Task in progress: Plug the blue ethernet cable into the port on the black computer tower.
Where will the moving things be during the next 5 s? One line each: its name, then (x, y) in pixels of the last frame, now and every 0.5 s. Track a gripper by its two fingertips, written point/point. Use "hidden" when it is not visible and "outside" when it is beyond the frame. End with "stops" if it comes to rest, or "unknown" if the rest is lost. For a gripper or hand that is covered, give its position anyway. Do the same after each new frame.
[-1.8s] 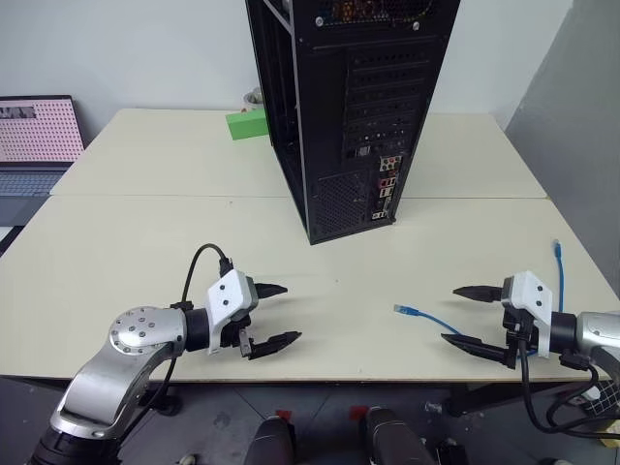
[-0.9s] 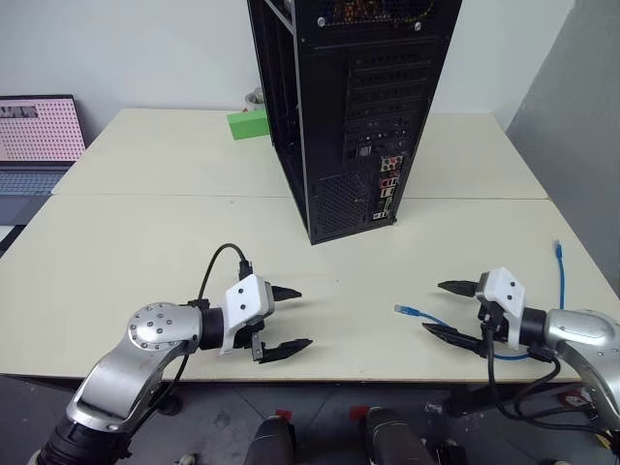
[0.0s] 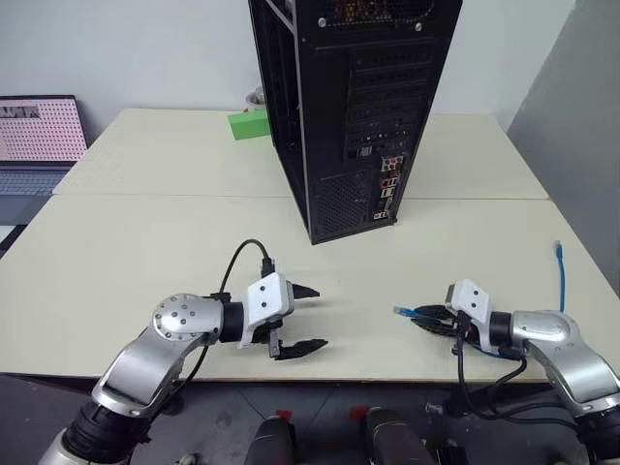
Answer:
blue ethernet cable: (506, 321) (477, 314) (464, 312) (463, 313) (464, 312) (466, 310) (467, 306) (468, 306) (467, 308) (472, 295) (472, 273)
left gripper: (321, 294)/(328, 341) (341, 283)/(348, 327) (354, 287)/(358, 316) (357, 297)/(357, 310) (360, 296)/(358, 305) (363, 290)/(361, 300) (368, 282)/(365, 293) (367, 283)/(364, 294) (362, 273)/(361, 294) (343, 253)/(368, 276) (328, 233)/(373, 252)
right gripper: (414, 310)/(410, 319) (384, 299)/(381, 307) (369, 296)/(367, 304) (367, 297)/(365, 307) (368, 293)/(365, 309) (372, 286)/(366, 308) (372, 281)/(363, 307) (367, 284)/(364, 293) (369, 285)/(367, 293) (390, 251)/(387, 257) (404, 206)/(400, 210)

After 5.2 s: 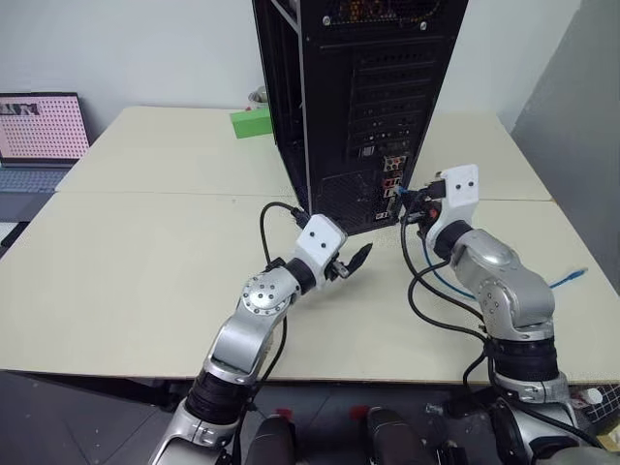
blue ethernet cable: (469, 265) (464, 262) (462, 262) (458, 261) (453, 261) (449, 259) (445, 258) (444, 258) (444, 257) stops
left gripper: (326, 227)/(373, 243) (322, 217)/(371, 231) (319, 211)/(367, 225) (318, 210)/(366, 223) (319, 211)/(367, 225) (320, 211)/(368, 225) (320, 211)/(369, 225) stops
right gripper: (405, 191)/(400, 196) (401, 188)/(396, 193) (398, 187)/(393, 192) (394, 186)/(389, 191) (389, 185)/(385, 190) (386, 183)/(381, 188) (384, 182)/(379, 187) (385, 182)/(380, 187) (386, 183)/(381, 188) (382, 180)/(377, 185) (382, 179)/(377, 183)

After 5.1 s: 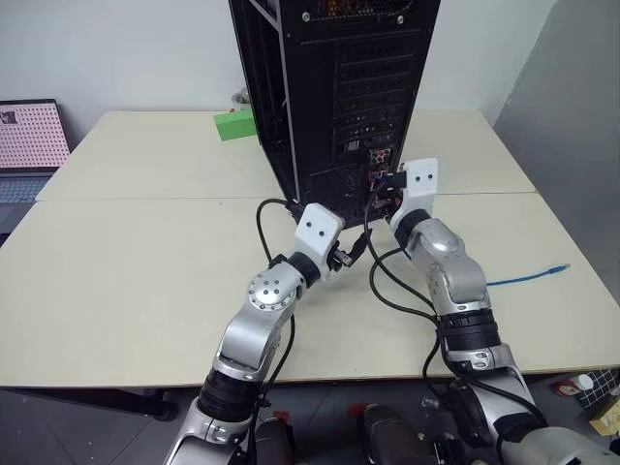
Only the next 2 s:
left gripper: (324, 214)/(372, 229) (324, 214)/(373, 229) (317, 216)/(360, 233) (308, 218)/(343, 239) (295, 220)/(320, 245)
right gripper: (382, 178)/(377, 183) (384, 179)/(374, 187) (398, 187)/(378, 202) (413, 196)/(388, 217) (432, 208)/(403, 236)

